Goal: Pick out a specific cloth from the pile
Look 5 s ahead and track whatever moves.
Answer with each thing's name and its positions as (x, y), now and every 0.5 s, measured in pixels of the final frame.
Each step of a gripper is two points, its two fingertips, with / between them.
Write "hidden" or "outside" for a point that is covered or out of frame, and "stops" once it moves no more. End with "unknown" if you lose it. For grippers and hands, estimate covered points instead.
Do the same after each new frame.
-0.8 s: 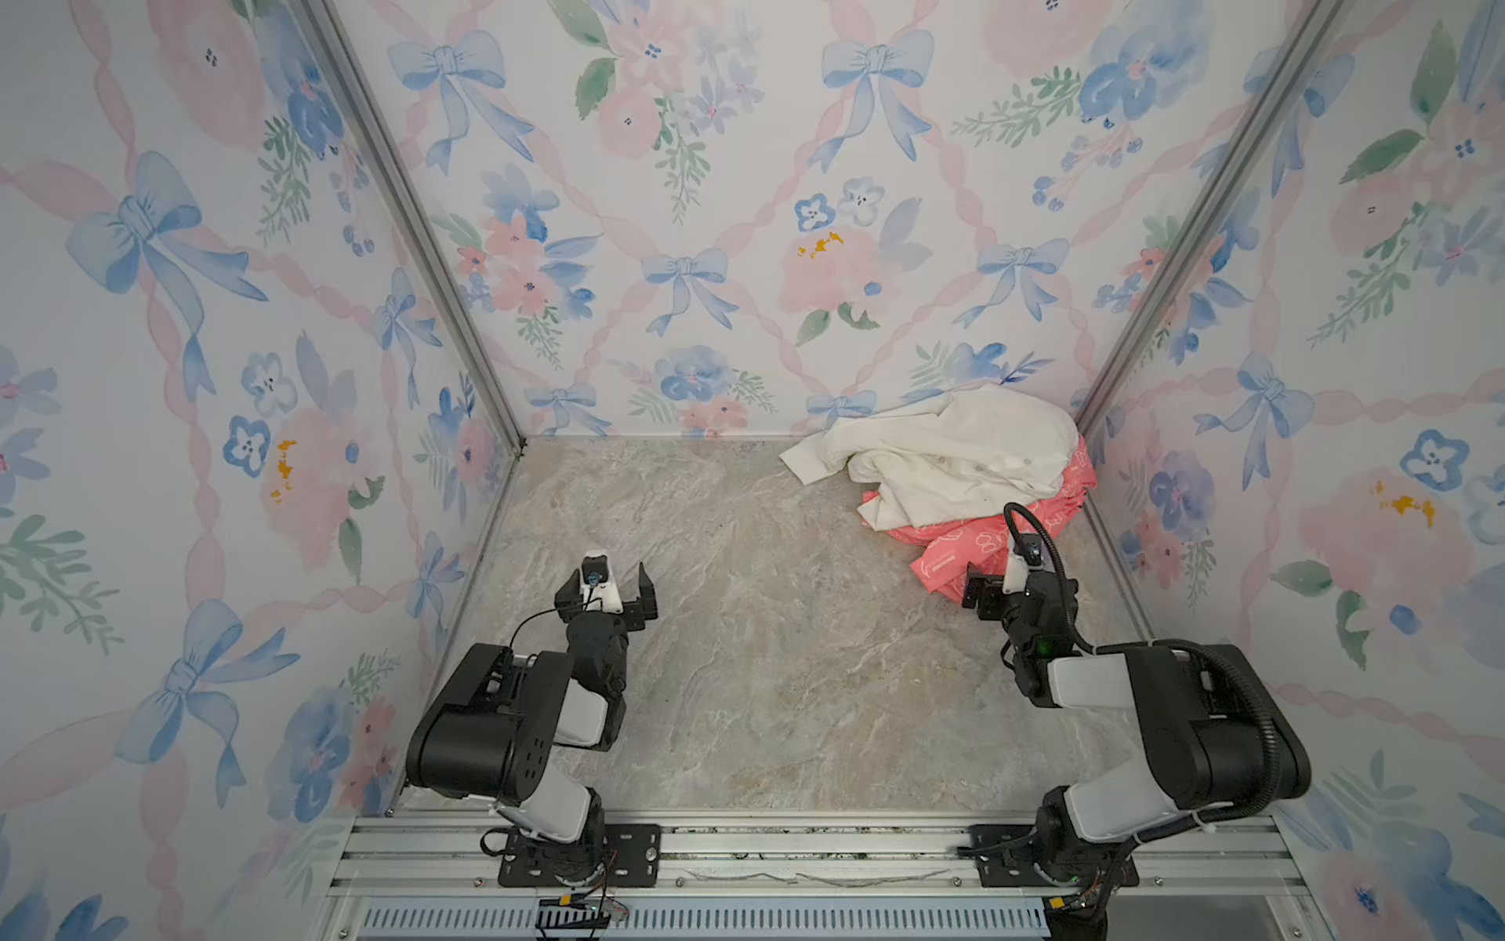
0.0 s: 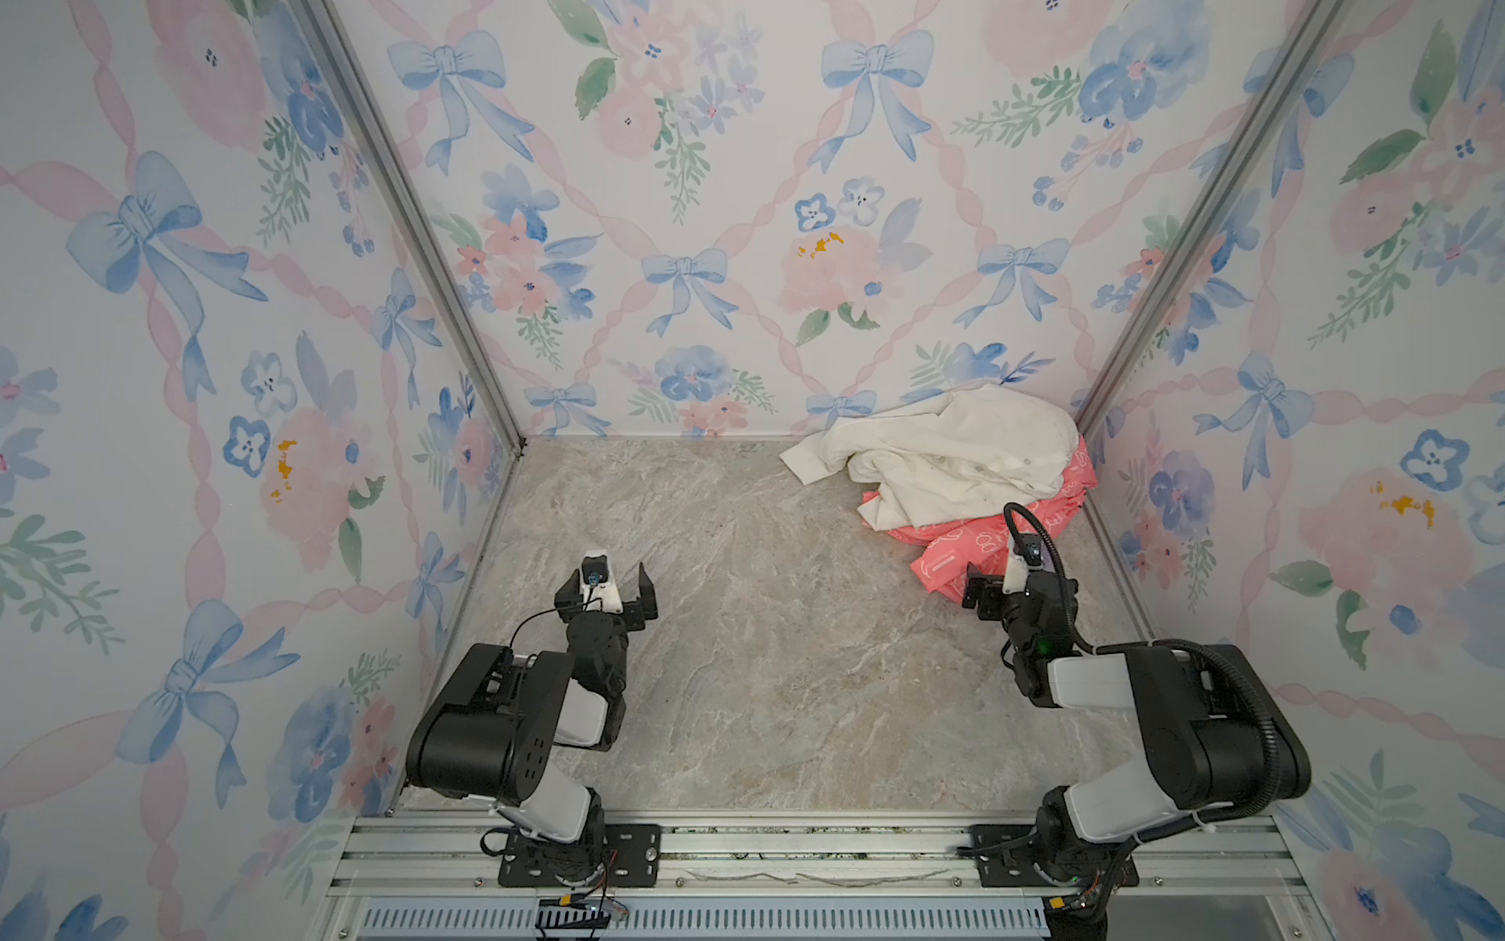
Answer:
purple cloth: hidden hidden (1028, 550) (1028, 550) (1028, 550) (1028, 550) (1030, 540) (1039, 517) (1043, 507) (1004, 520) (944, 573)
pink patterned cloth: (988, 527) (988, 527) (988, 527) (988, 527) (988, 527) (988, 527) (989, 520) (982, 507) (968, 504) (963, 513) (964, 525)
white cloth: (948, 454) (948, 454) (948, 454) (948, 454) (948, 454) (948, 454) (944, 453) (931, 453) stops
left gripper: (576, 567)/(642, 562) (589, 564)/(657, 561) (602, 561)/(672, 560) (633, 563)/(697, 571) (645, 565)/(707, 576) (644, 565)/(706, 577) (645, 567)/(708, 581) (648, 571)/(708, 583) (662, 556)/(721, 575) (738, 516)/(795, 554) (851, 488)/(887, 525)
right gripper: (967, 567)/(1028, 560) (1002, 566)/(1043, 548) (1037, 565)/(1058, 536) (1050, 569)/(1057, 548) (1045, 570)/(1045, 554) (1035, 569)/(1034, 556) (1040, 549)/(1041, 539) (1062, 479)/(1066, 469) (1060, 409)/(1063, 396) (981, 406)/(984, 394) (907, 442)/(913, 433)

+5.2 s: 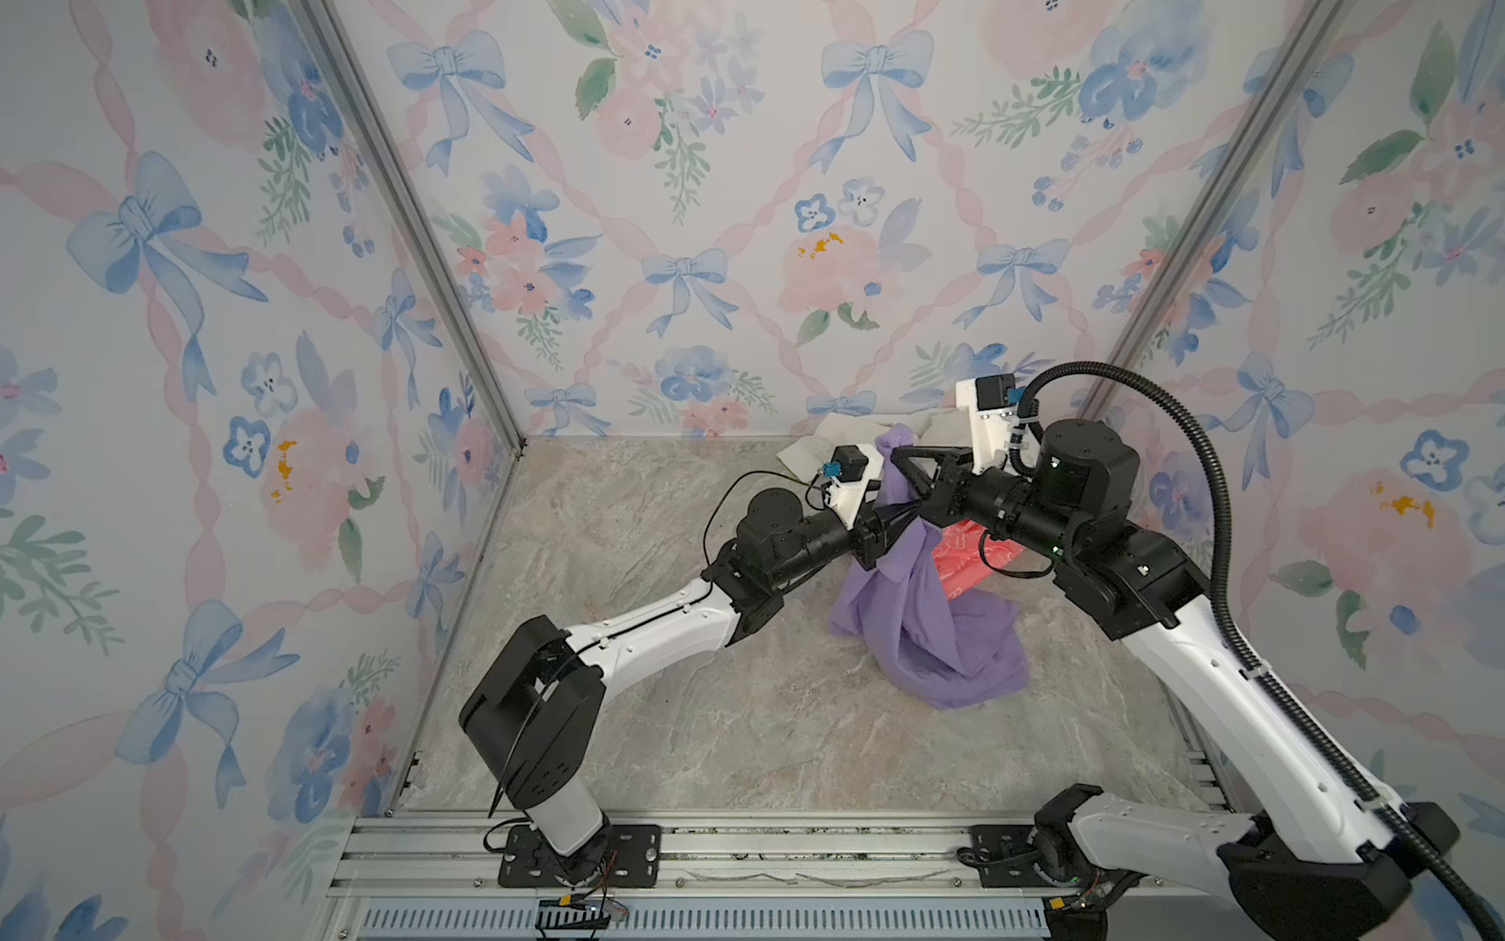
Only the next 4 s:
purple cloth: (926, 600) (903, 572) (824, 543) (746, 514) (695, 501) (685, 514) (676, 526) stops
left gripper: (889, 482)/(912, 510) (842, 440)/(865, 454) (774, 443)/(796, 452) (706, 445)/(726, 450) (651, 461)/(676, 463) (616, 495)/(657, 495) (581, 530)/(637, 528) (563, 557)/(628, 554) (571, 574)/(635, 569)
right gripper: (891, 456)/(898, 447) (924, 478)/(978, 461) (923, 497)/(977, 484) (922, 517)/(976, 506) (931, 533)/(985, 524) (952, 541)/(1008, 535) (974, 550)/(1030, 546) (984, 559)/(1041, 556) (974, 567)/(1032, 565)

